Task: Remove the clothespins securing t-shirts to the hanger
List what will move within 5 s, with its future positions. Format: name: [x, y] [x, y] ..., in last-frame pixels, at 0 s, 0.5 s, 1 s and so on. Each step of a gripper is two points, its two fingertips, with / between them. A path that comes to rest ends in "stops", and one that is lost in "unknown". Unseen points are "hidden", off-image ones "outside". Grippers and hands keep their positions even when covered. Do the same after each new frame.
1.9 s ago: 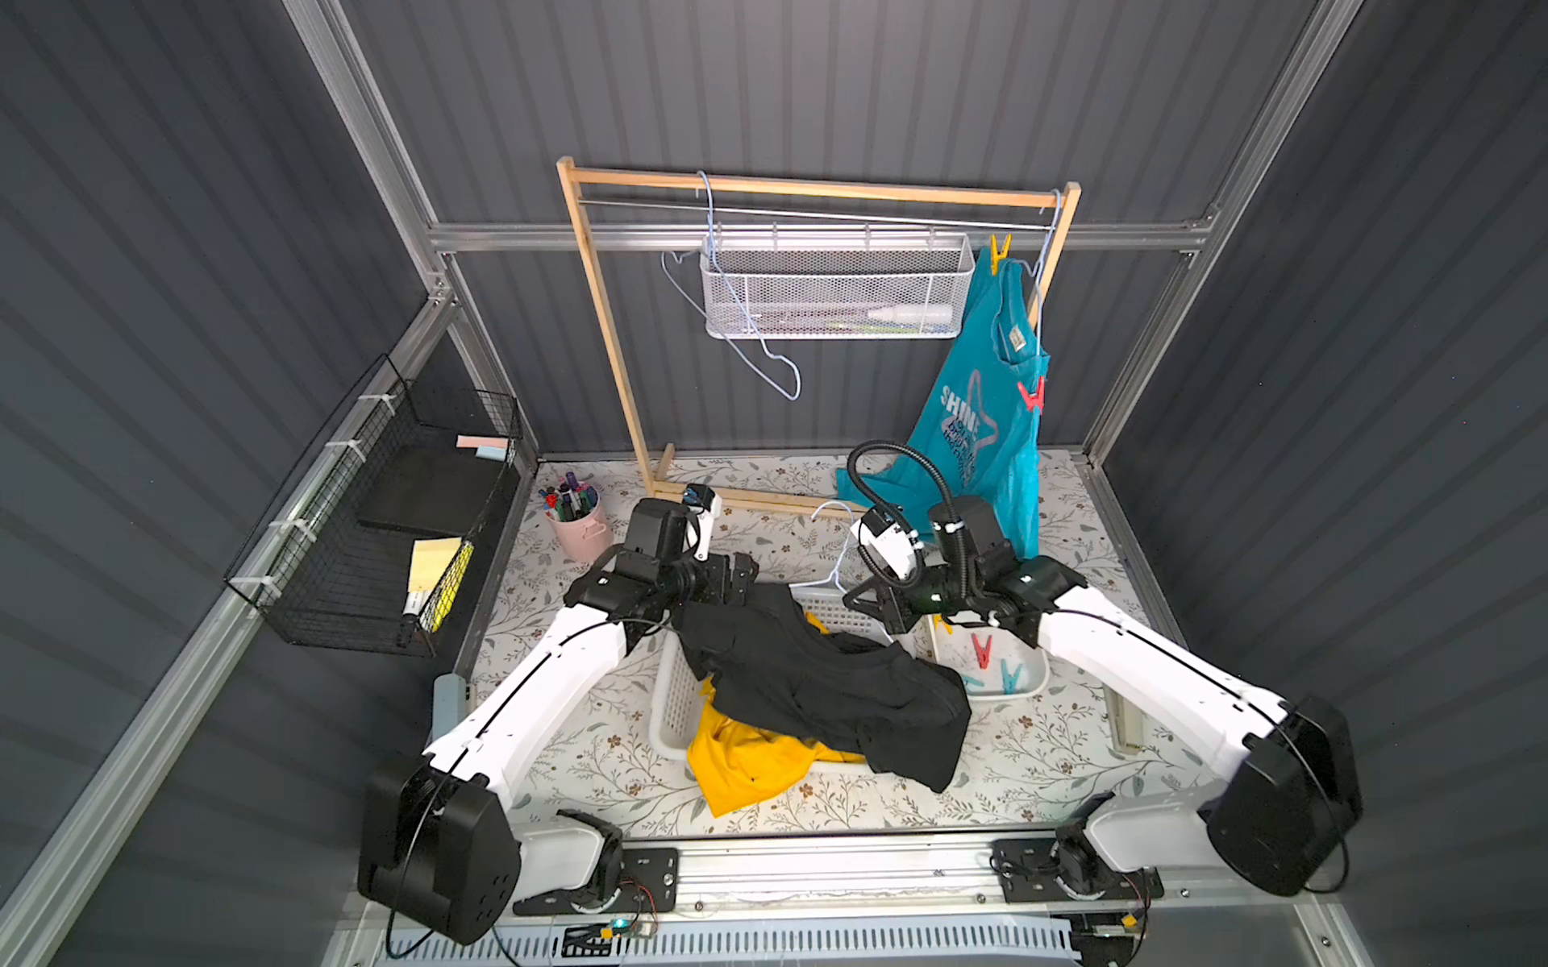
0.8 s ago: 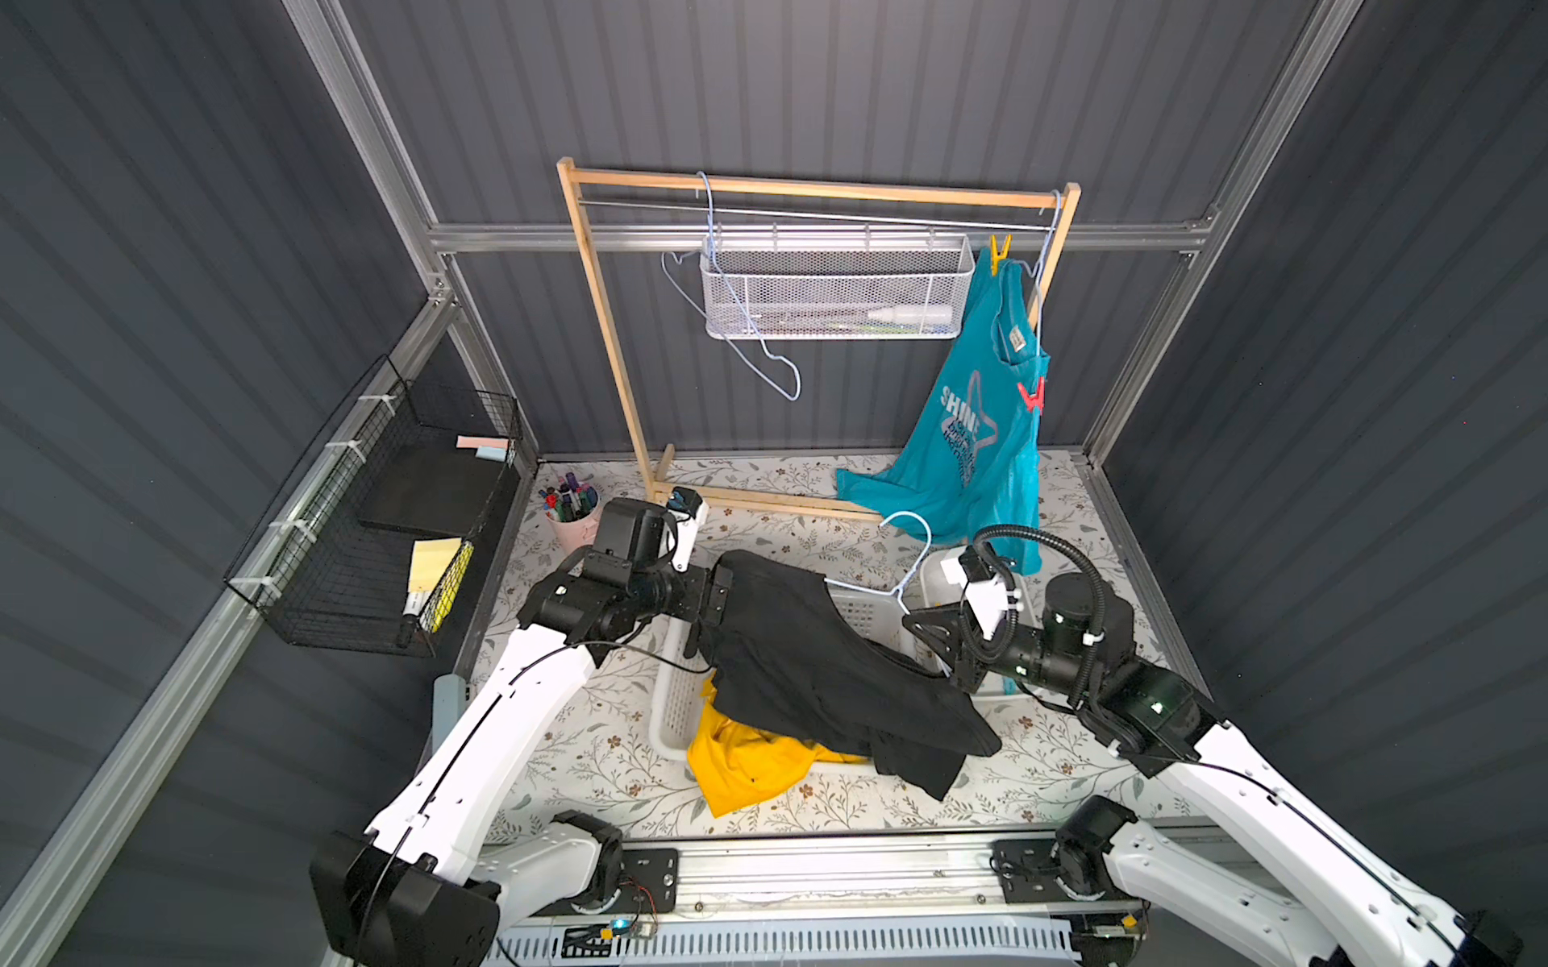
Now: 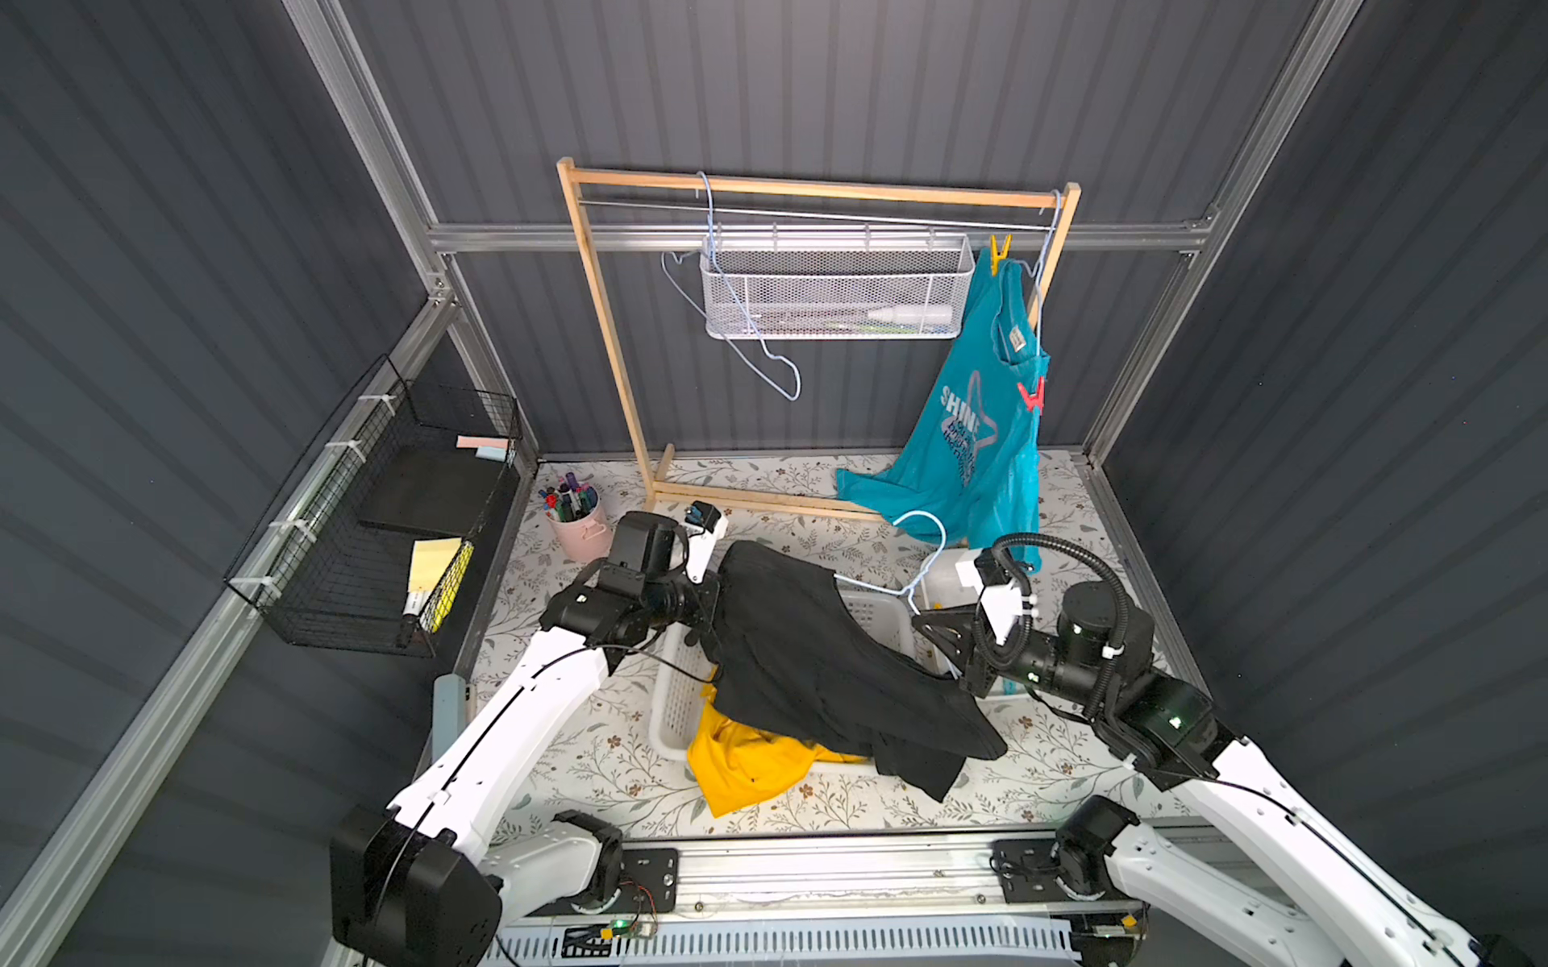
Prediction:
light blue wire hanger: [890, 595] [895, 597] [897, 600] [897, 606] [895, 597] [890, 567] [893, 531] [914, 502] [946, 478] [979, 453] [1019, 491]
robot's left gripper: [718, 578]/[728, 581] [722, 568]/[722, 568] [684, 551]/[685, 551] [646, 520]/[647, 520] [652, 542]/[653, 542] [707, 561]/[707, 561] [740, 600]/[740, 601] [746, 604]/[746, 604] [746, 605]/[746, 605] [742, 603]/[745, 605] [712, 585]/[760, 614]
robot's right gripper: [914, 620]/[916, 618] [919, 623]/[921, 621] [925, 629]/[927, 627] [936, 641]/[939, 638] [953, 635]/[956, 632] [938, 601]/[940, 598] [928, 569]/[931, 567] [947, 535]/[950, 534] [969, 510]/[973, 509] [985, 481]/[989, 481] [1034, 513]/[1039, 512]

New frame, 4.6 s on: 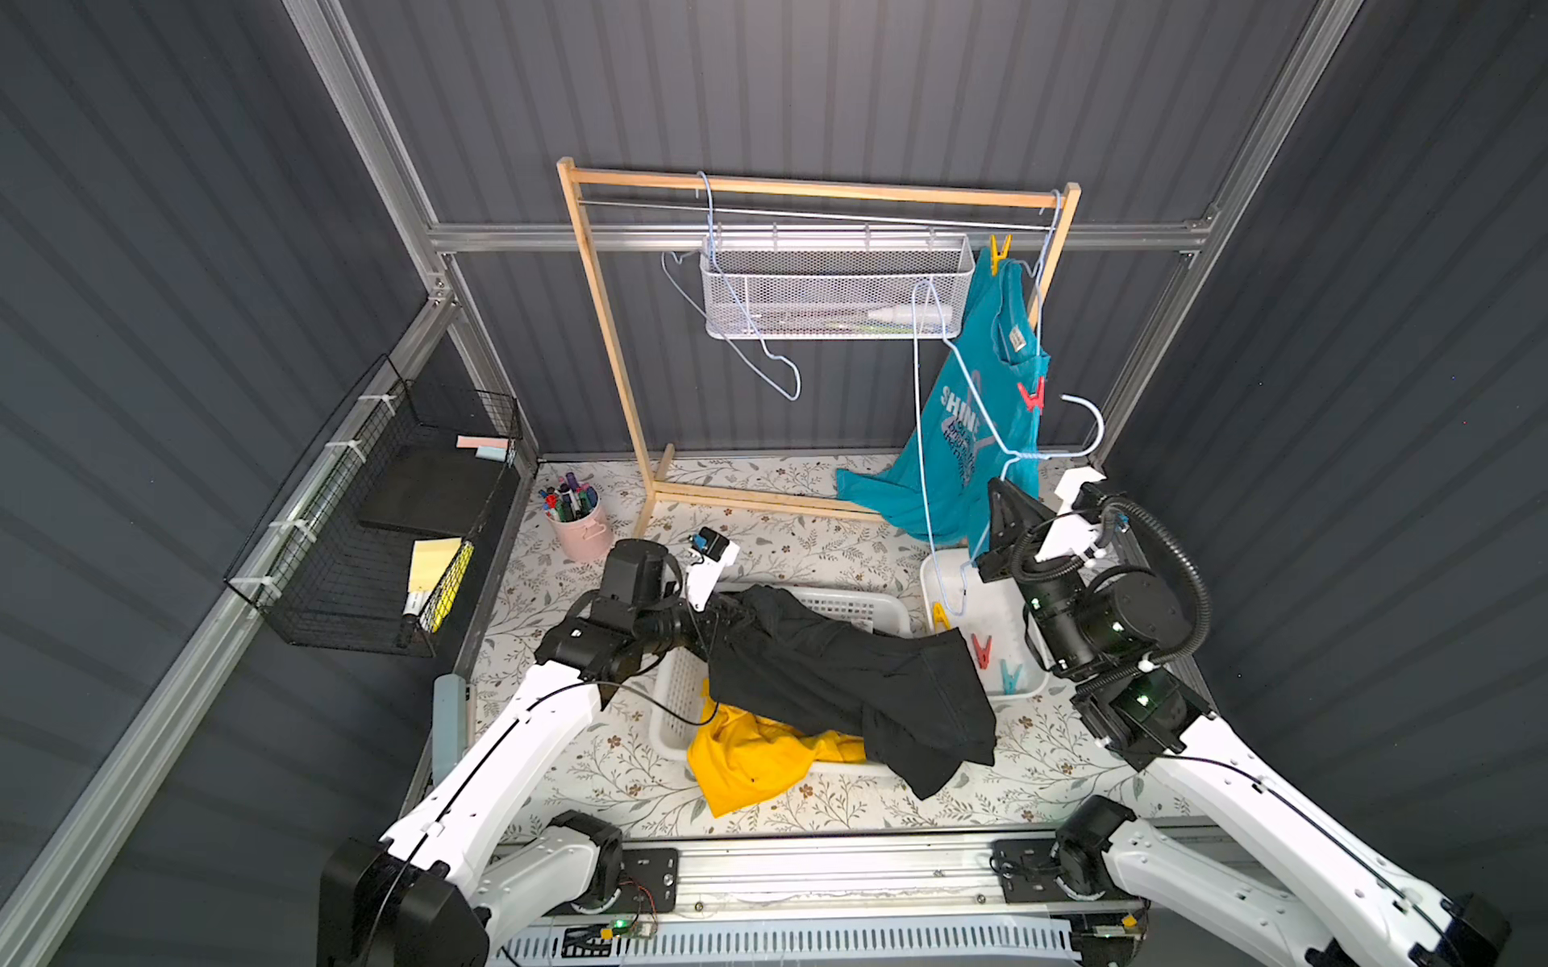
black t-shirt: [854, 682] [854, 682] [854, 682] [854, 682] [853, 682] [849, 682] [846, 678] [841, 671] [826, 663] [811, 667] [800, 672]
light blue wire hanger: [987, 447] [1030, 507] [1050, 553] [1044, 572] [1052, 576] [1067, 578] [1066, 578] [1060, 577] [1055, 575] [1046, 574] [1022, 568]
robot's left gripper: [734, 599]/[749, 608] [707, 585]/[757, 613] [698, 566]/[751, 595] [766, 575]/[815, 612] [867, 633]/[907, 685] [901, 669]/[935, 728] [912, 674]/[932, 711] [913, 675]/[915, 679] [865, 628]/[868, 631] [789, 639]/[792, 642] [758, 623]/[794, 675]
robot's right gripper: [993, 480]/[997, 480] [1048, 534]/[1052, 533] [1065, 585]/[1069, 584] [1064, 607]/[1068, 606] [1076, 609]/[1080, 608] [1084, 609]/[1088, 608] [1085, 609]/[1089, 608] [1081, 608]/[1085, 607] [1077, 606]/[1081, 606] [1071, 605]/[1075, 604] [1049, 602]/[1053, 600]

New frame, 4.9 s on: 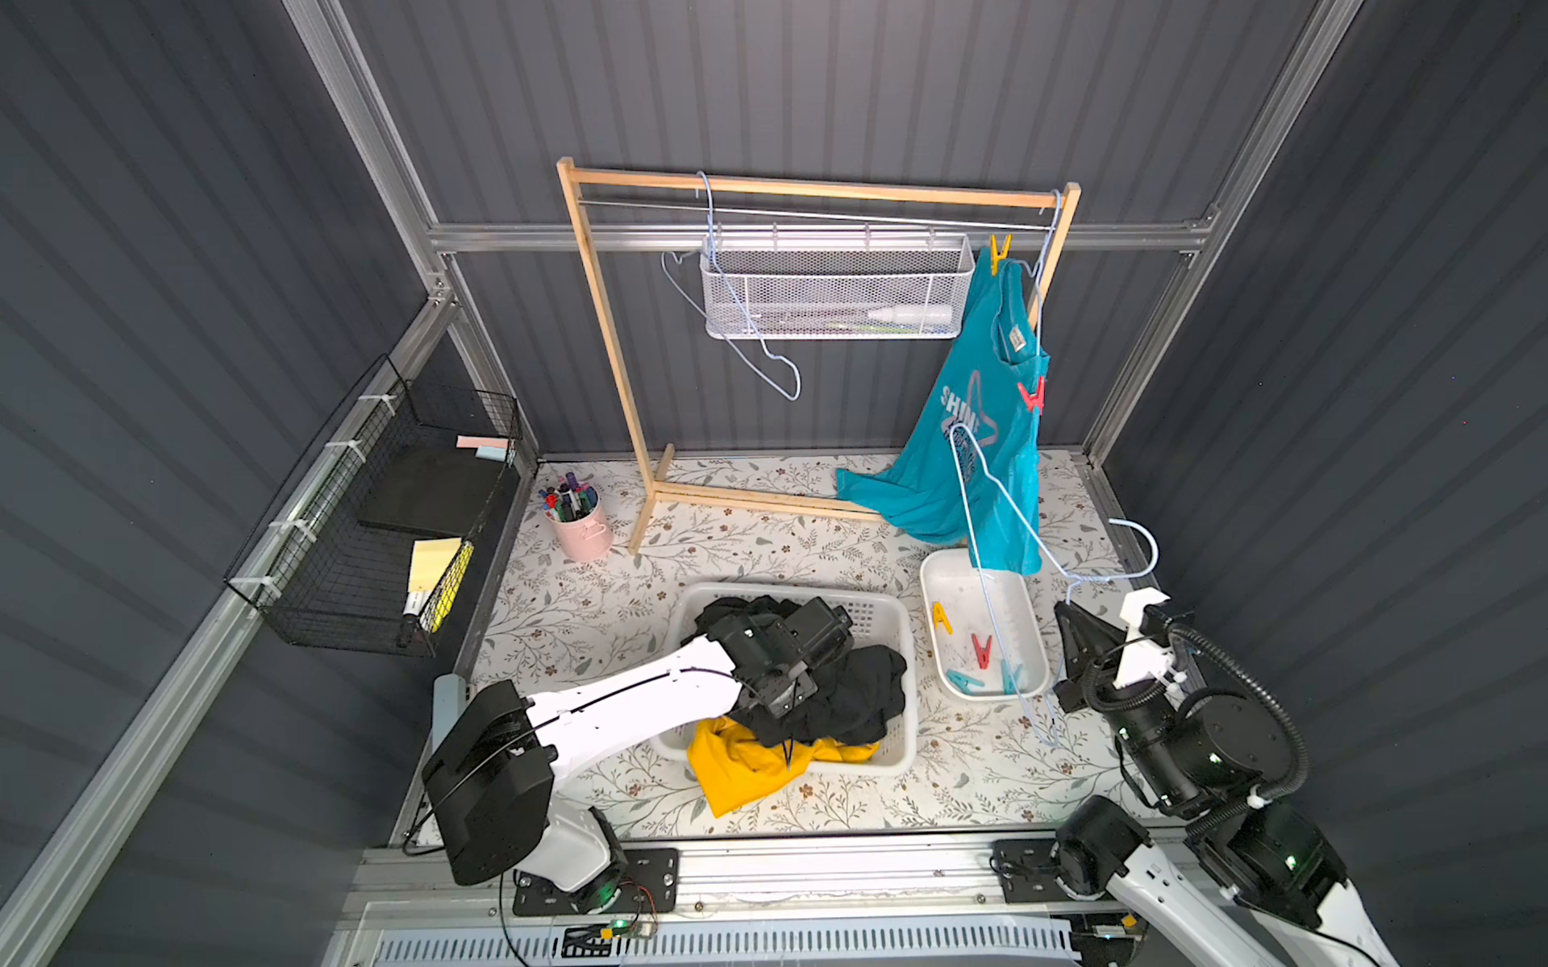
light blue wire hanger: [1030, 571] [988, 559] [962, 541] [970, 522] [983, 513] [995, 513] [999, 510] [987, 465] [974, 413] [911, 324] [898, 332]
robot's left gripper: [758, 630]/[787, 673] [767, 602]/[810, 655] [850, 619]/[892, 680] [913, 639]/[947, 680] [956, 661]/[979, 683] [972, 660]/[989, 675] [984, 662]/[985, 663] [982, 650]/[984, 651] [974, 601]/[976, 602] [939, 507]/[940, 508] [945, 501]/[947, 501]
robot's right gripper: [1057, 603]/[1061, 602] [1015, 589]/[1019, 588] [982, 560]/[985, 559] [992, 542]/[996, 542] [998, 539]/[1001, 539] [1009, 540]/[1013, 540] [1011, 541]/[1014, 541] [998, 562]/[1060, 550] [1030, 606]/[1093, 588] [1030, 629]/[1094, 608] [1029, 632]/[1093, 610]

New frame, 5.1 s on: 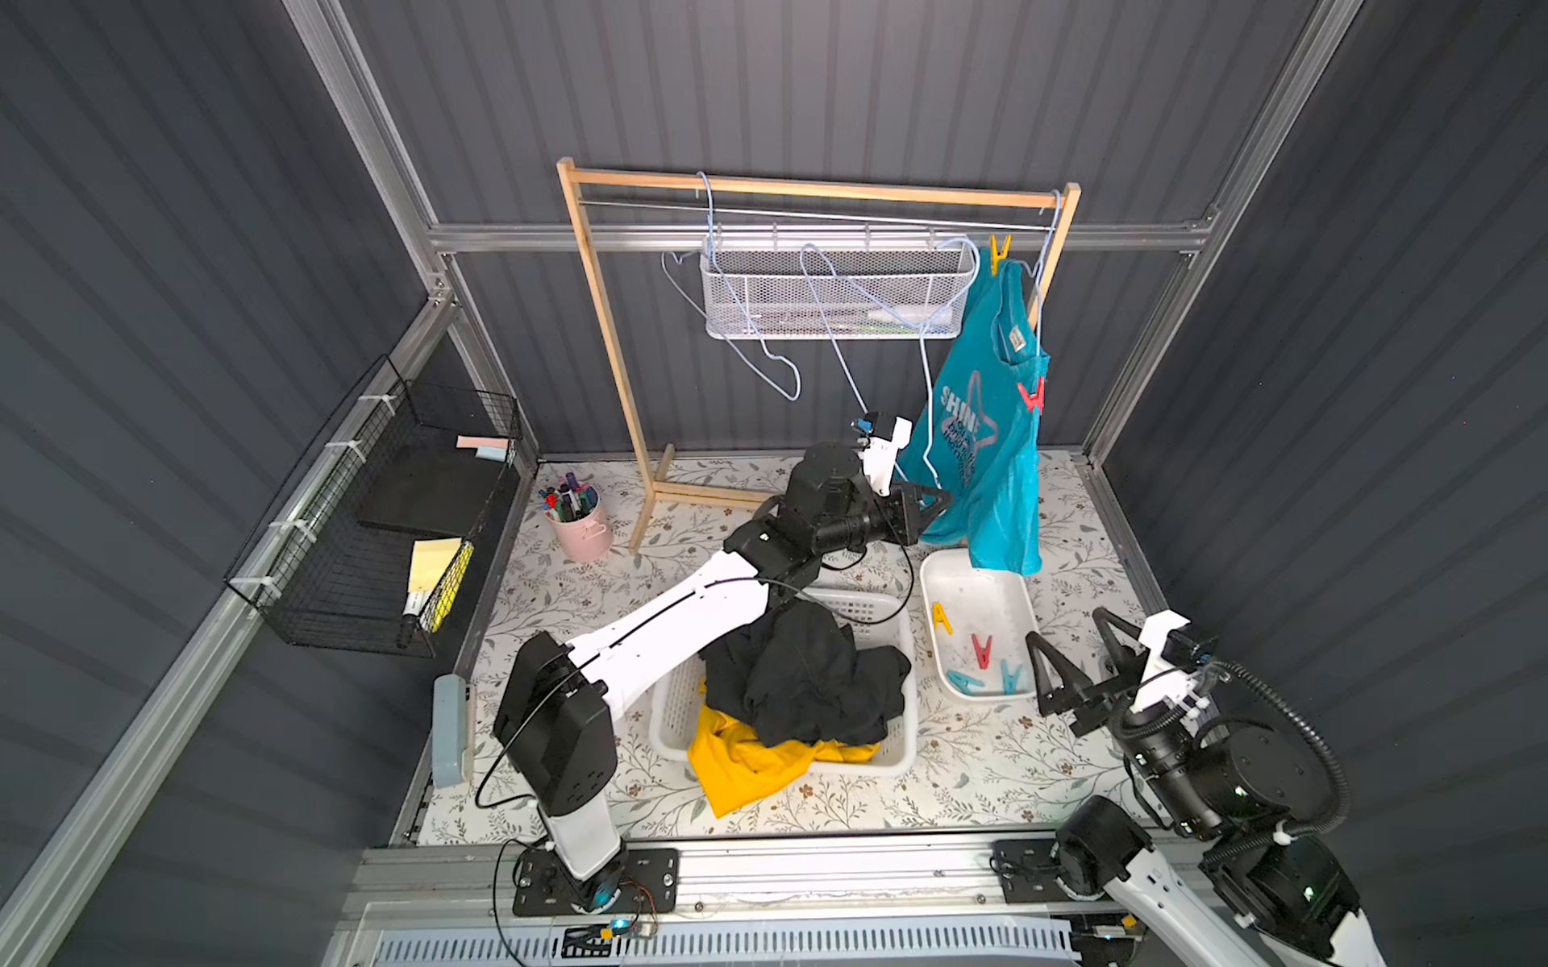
light blue wire hanger: [895, 334] [838, 275] [812, 260] [805, 284] stops
robot's left gripper: [941, 488]/[942, 489] [919, 414]/[920, 413] [901, 379]/[903, 379] [892, 390]/[893, 390] [876, 417]/[890, 411] [857, 420]/[898, 409] [847, 449]/[891, 446] [824, 507]/[874, 527] [778, 552]/[832, 576] [719, 568]/[775, 598] [710, 568]/[765, 598]
robot's right gripper: [1029, 632]/[1092, 609] [1020, 624]/[1084, 602] [1025, 624]/[1089, 601] [1028, 627]/[1093, 604] [1030, 626]/[1096, 605] [1030, 628]/[1096, 606] [1030, 644]/[1096, 618] [979, 639]/[1039, 613] [980, 584]/[1044, 561] [980, 517]/[1057, 505] [1014, 483]/[1091, 485]

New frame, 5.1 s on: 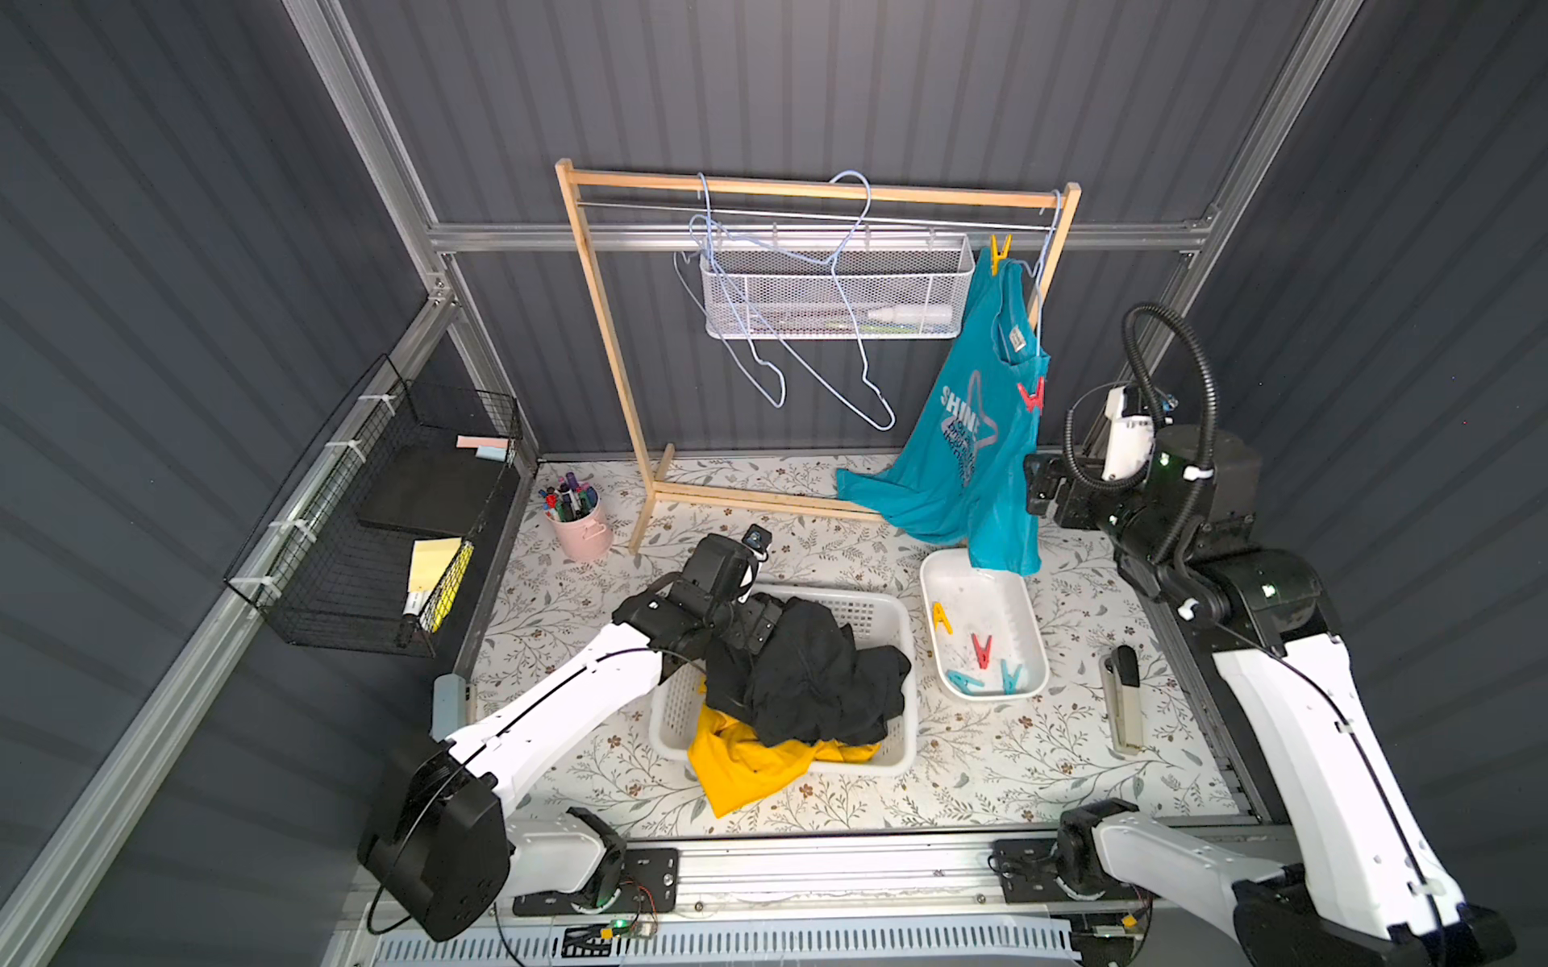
pale wire hanger: [1026, 305] [1026, 305] [1026, 305] [1023, 303] [1029, 295] [1042, 283] [1038, 284] [1018, 283] [1009, 314] [982, 348] [1004, 353]
yellow clothespin: [999, 251] [999, 251] [999, 251] [992, 250] [991, 235] [1002, 212] [994, 210] [975, 210] [958, 237] [917, 271] [926, 255]
red clothespin: [1030, 396] [1030, 396] [1031, 396] [1038, 394] [1052, 392] [1068, 388] [1066, 395] [1050, 392] [1050, 425] [1048, 452] [1081, 473]
robot's right gripper: [1024, 461]/[1101, 467] [1020, 435]/[1067, 438] [1013, 424]/[1040, 426] [1011, 431]/[1025, 433] [1025, 433]/[1029, 434] [1041, 413]/[1045, 414] [1046, 440]/[1050, 440] [1023, 424]/[1027, 424] [1025, 457]/[1029, 456] [1028, 487]/[1032, 486] [1056, 500]/[1061, 499]

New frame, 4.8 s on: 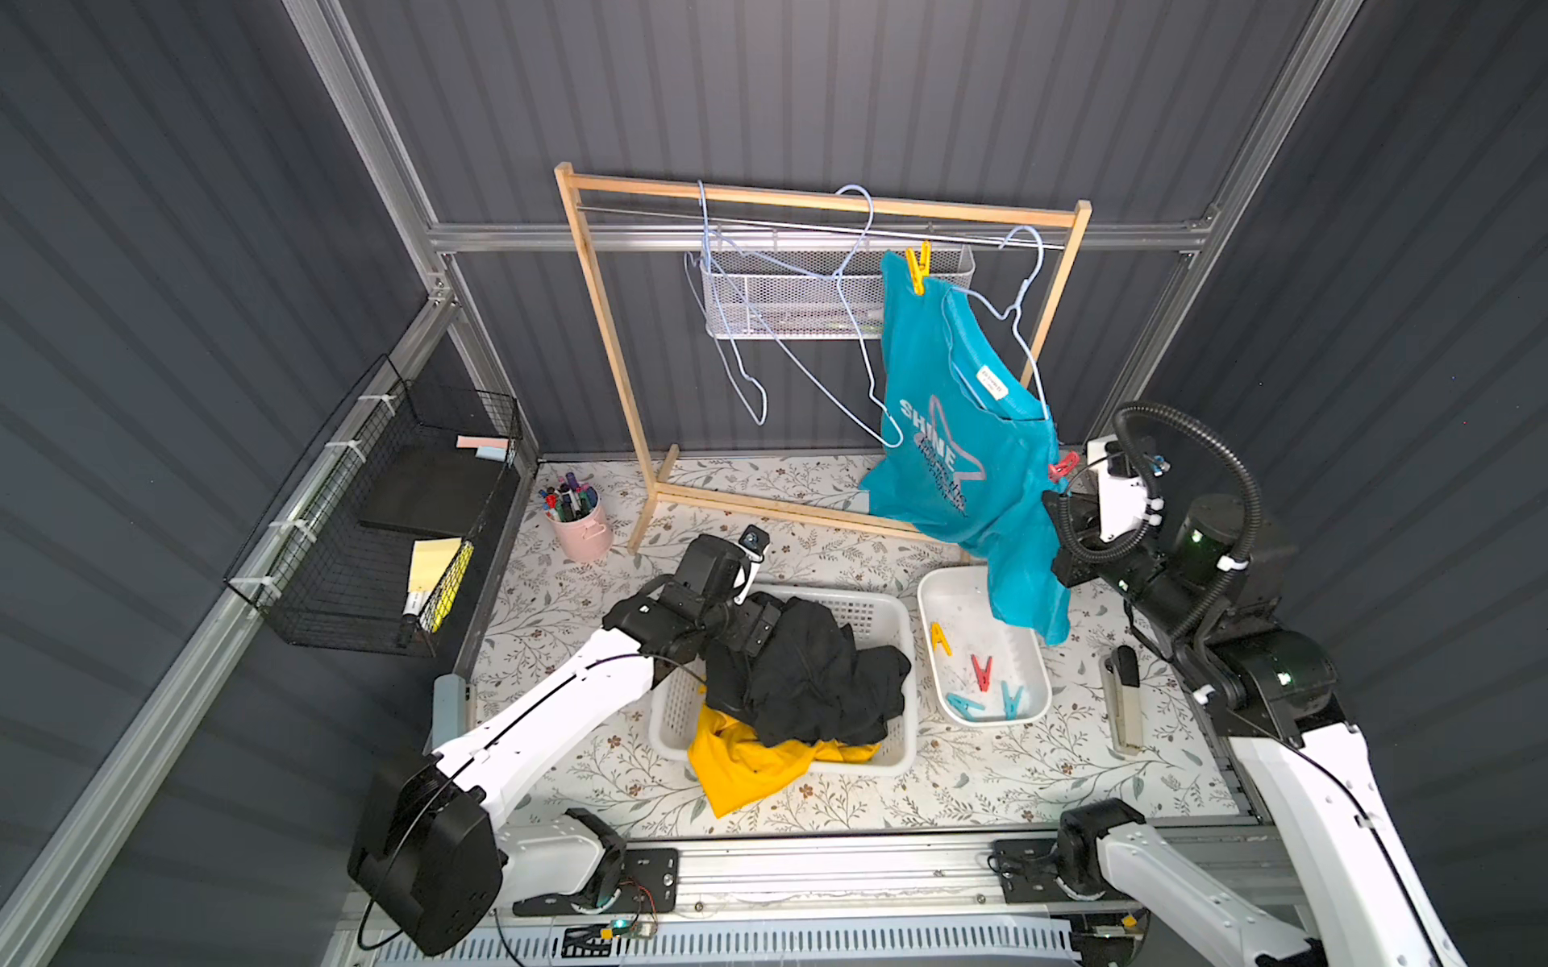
teal printed t-shirt: [967, 442] [964, 428] [1015, 375] [1064, 326] [1064, 338] [907, 459] [880, 503] [849, 563] [844, 604] [834, 629] [830, 638]
pale wire hanger: [989, 353] [1026, 353] [1132, 289] [1234, 242] [1258, 278] [1100, 375] [1016, 423] [922, 483] [890, 513] [849, 542] [832, 554]
yellow clothespin: [919, 266] [937, 240] [1040, 126] [1118, 27] [1098, 12] [917, 179] [861, 278] [779, 389] [759, 442] [735, 494] [721, 513]
red clothespin: [1064, 467] [1107, 483] [1183, 470] [1241, 467] [1275, 513] [1173, 556] [1100, 585] [1038, 604] [1006, 616] [965, 622] [948, 624]
robot's left gripper: [710, 573]/[764, 604] [711, 576]/[765, 607] [711, 581]/[764, 612] [708, 576]/[763, 606] [718, 551]/[777, 574] [684, 534]/[750, 540] [637, 546]/[709, 546] [639, 540]/[711, 542] [648, 545]/[720, 556] [623, 600]/[695, 615] [692, 544]/[756, 569]
robot's right gripper: [1043, 495]/[1048, 494] [1075, 505]/[1080, 503] [1139, 482]/[1145, 480] [1171, 473]/[1177, 471] [1186, 507]/[1191, 503] [1103, 558]/[1106, 553] [1049, 592]/[1051, 588] [1002, 625]/[1003, 621] [982, 643]/[983, 640] [953, 647]/[955, 644] [935, 661]/[937, 658]

